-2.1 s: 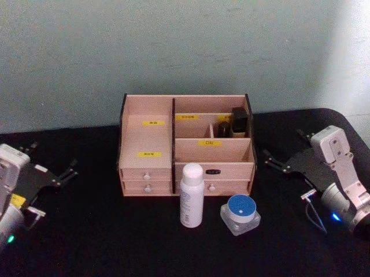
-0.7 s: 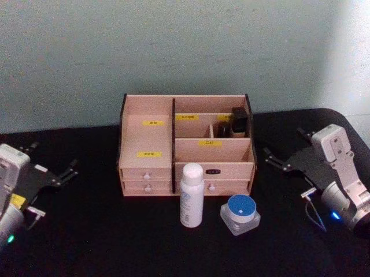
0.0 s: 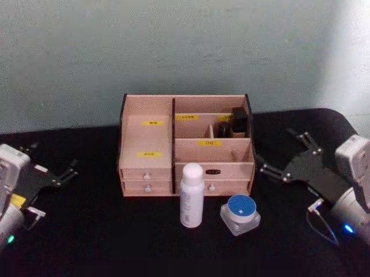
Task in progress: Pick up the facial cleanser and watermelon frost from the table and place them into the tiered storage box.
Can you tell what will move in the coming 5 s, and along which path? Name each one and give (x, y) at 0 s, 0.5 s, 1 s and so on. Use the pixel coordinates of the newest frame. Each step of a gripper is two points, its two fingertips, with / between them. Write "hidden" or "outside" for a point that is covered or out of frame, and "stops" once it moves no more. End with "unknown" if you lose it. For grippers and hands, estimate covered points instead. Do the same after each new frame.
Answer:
white cosmetic bottle: (192, 196) (192, 196) (192, 196) (192, 196) (192, 196) (192, 196) (192, 196) (193, 195) (194, 193) (198, 165) (203, 137)
robot's right gripper: (258, 158)/(288, 133) (229, 199)/(250, 165) (206, 212)/(224, 180) (190, 205)/(208, 176) (181, 201)/(200, 174) (179, 200)/(199, 174) (179, 200)/(199, 174) (181, 195)/(195, 177) (182, 194)/(194, 179) (184, 191)/(196, 175) (190, 144)/(203, 129)

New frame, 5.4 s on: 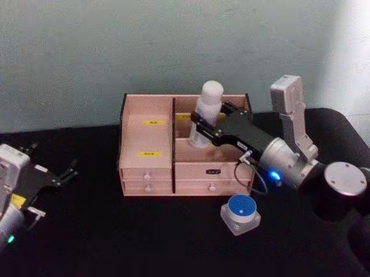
white cosmetic bottle: (206, 115) (205, 105) (203, 105) (201, 115) (200, 122) (201, 122) (198, 122) stops
robot's right gripper: (195, 112)/(211, 101) (194, 102)/(211, 91) (193, 103)/(209, 93) (190, 114)/(206, 104) (190, 121)/(205, 111) (190, 120)/(206, 110) (189, 121)/(207, 109) (186, 124)/(211, 107) (188, 120)/(214, 102) (215, 144)/(239, 120) (235, 187)/(255, 159)

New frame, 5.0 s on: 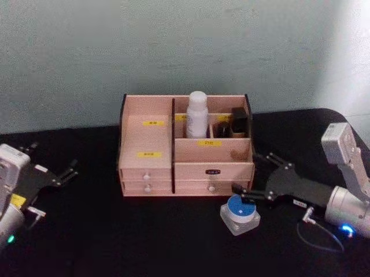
clear cream jar with blue lid: (240, 215) (240, 215) (240, 215) (240, 215) (240, 215) (240, 215) (240, 215) (240, 215) (240, 213) (238, 210) (223, 197)
robot's right gripper: (235, 187)/(255, 159) (235, 211)/(253, 183) (232, 215)/(250, 188) (231, 219)/(249, 192) (231, 219)/(248, 193) (230, 219)/(248, 194) (230, 219)/(248, 194) (232, 215)/(245, 197) (232, 215)/(245, 197) (231, 213)/(244, 194) (219, 201)/(231, 181)

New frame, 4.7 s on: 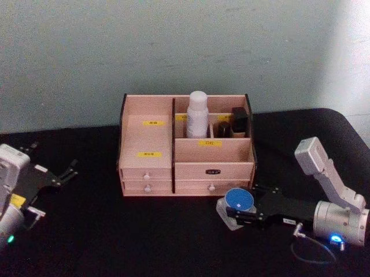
clear cream jar with blue lid: (237, 209) (214, 189) (188, 169) (167, 150) (155, 137) (151, 132) stops
robot's right gripper: (229, 209)/(241, 190) (209, 191)/(220, 172) (180, 169)/(192, 150) (156, 150)/(169, 131) (144, 134)/(159, 118) (141, 127)/(157, 113) (141, 128)/(156, 115) (141, 128)/(157, 115) (139, 130)/(159, 113) (138, 130)/(160, 110) (155, 144)/(175, 120)

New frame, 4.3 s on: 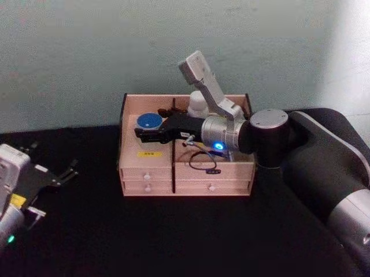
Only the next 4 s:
robot's right gripper: (138, 131)/(160, 112) (144, 131)/(166, 109) (186, 170)/(203, 142) (251, 134)/(280, 115) (283, 126)/(319, 115) (275, 147)/(308, 136) stops

